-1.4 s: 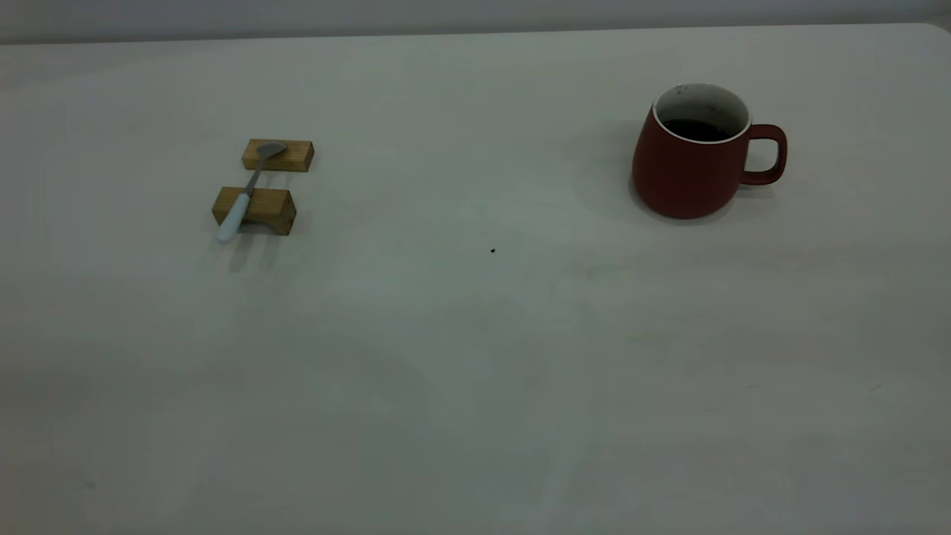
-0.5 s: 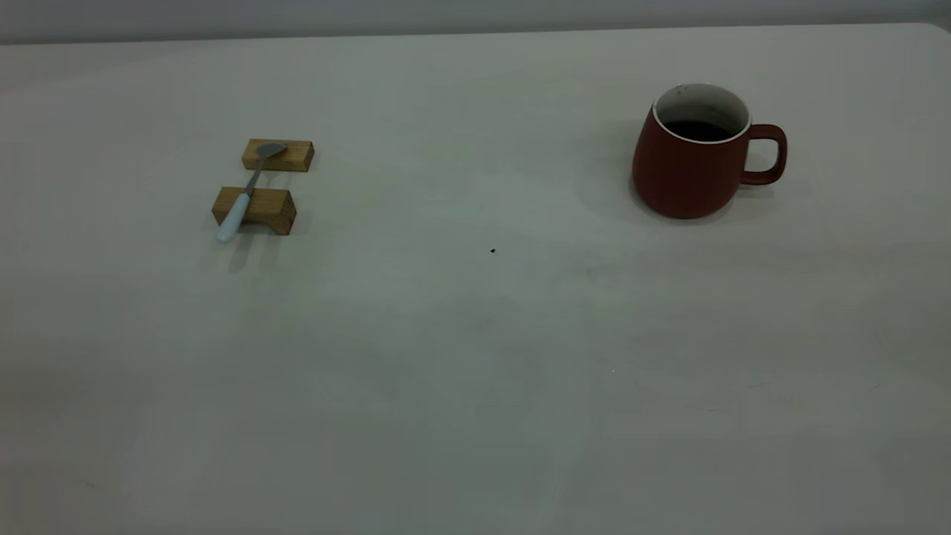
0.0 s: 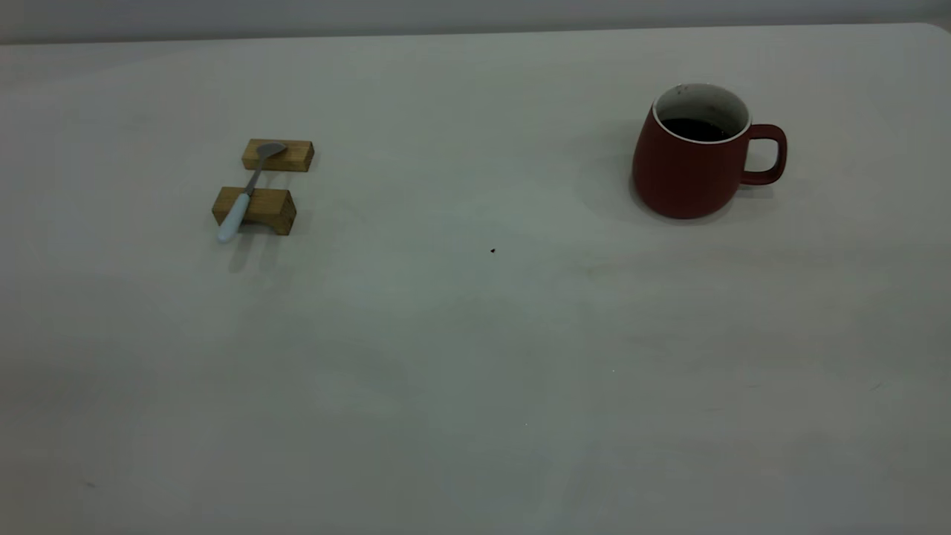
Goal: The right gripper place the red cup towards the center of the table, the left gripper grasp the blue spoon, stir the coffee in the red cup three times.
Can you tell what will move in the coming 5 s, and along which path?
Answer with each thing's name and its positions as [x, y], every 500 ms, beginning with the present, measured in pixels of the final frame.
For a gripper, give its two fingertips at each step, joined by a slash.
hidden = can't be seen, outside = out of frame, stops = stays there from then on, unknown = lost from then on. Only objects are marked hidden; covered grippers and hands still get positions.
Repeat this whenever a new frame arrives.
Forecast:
red cup: [701, 152] [701, 152] [701, 152] [701, 152] [701, 152] [620, 156] [539, 161] [474, 165] stops
robot's right gripper: outside outside outside [800, 115]/[828, 65] [781, 161]/[784, 109] [709, 187]/[710, 141] [560, 185]/[560, 138] [547, 133]/[563, 93] [839, 28]/[915, 22] outside outside

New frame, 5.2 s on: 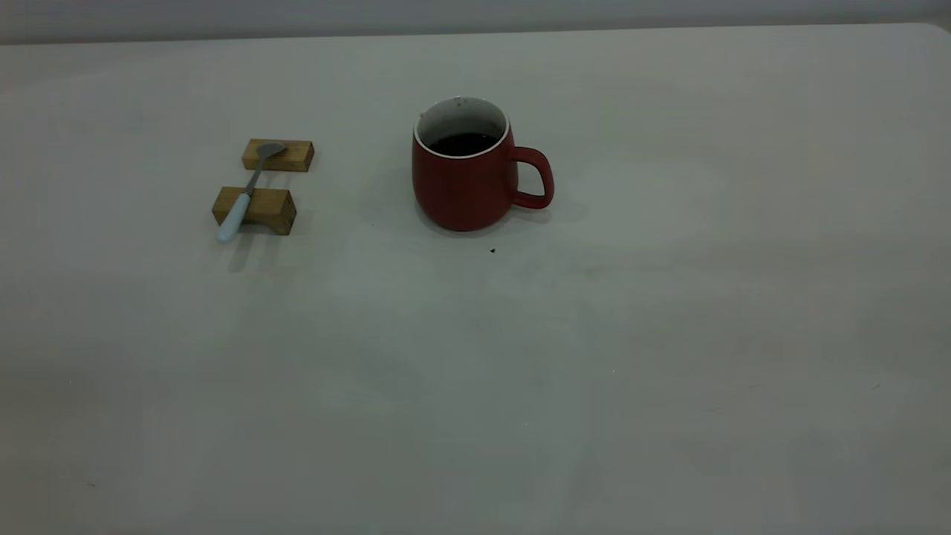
blue-handled spoon: [248, 192] [248, 192] [248, 192] [248, 192] [248, 192] [248, 192] [248, 192] [248, 193] [279, 140] [334, 45] hidden
robot's left gripper: outside outside outside outside outside/[56, 86] [151, 177]/[217, 175] [188, 217]/[249, 215] [213, 243]/[269, 239] [237, 226]/[250, 225] [350, 84]/[361, 71] outside

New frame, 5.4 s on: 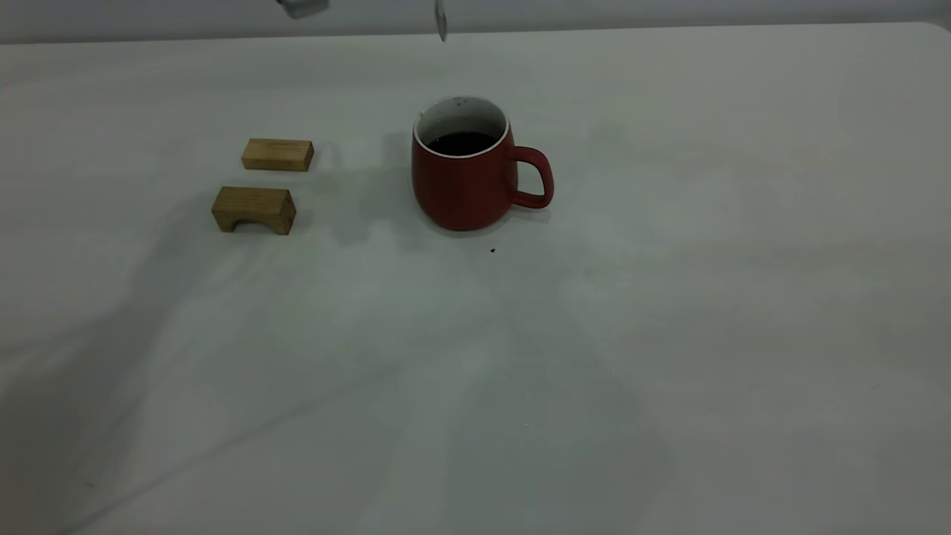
blue-handled spoon: [444, 3] [474, 46] [489, 103] [485, 93] [504, 92] [501, 91] [468, 108] [455, 99] [492, 120] [481, 115] [478, 114]
robot's left gripper: outside outside [518, 86]/[513, 80] [523, 56]/[518, 49] [488, 91]/[484, 85] [546, 73]/[541, 66] [497, 99]/[494, 93] [485, 86]/[482, 81] [458, 135]/[460, 103] [351, 86]/[395, 43] outside

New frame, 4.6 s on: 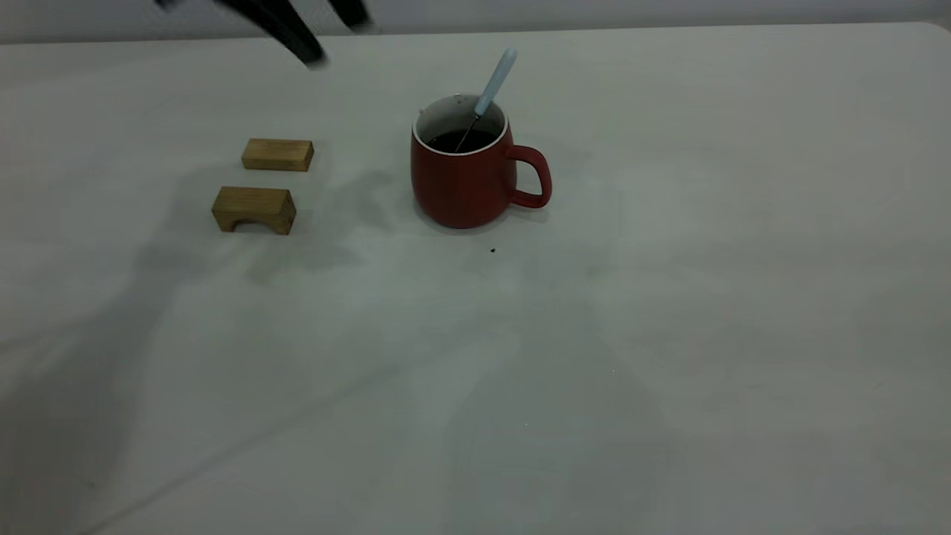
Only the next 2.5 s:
robot's left gripper: [308, 60]/[354, 23] outside outside outside outside outside

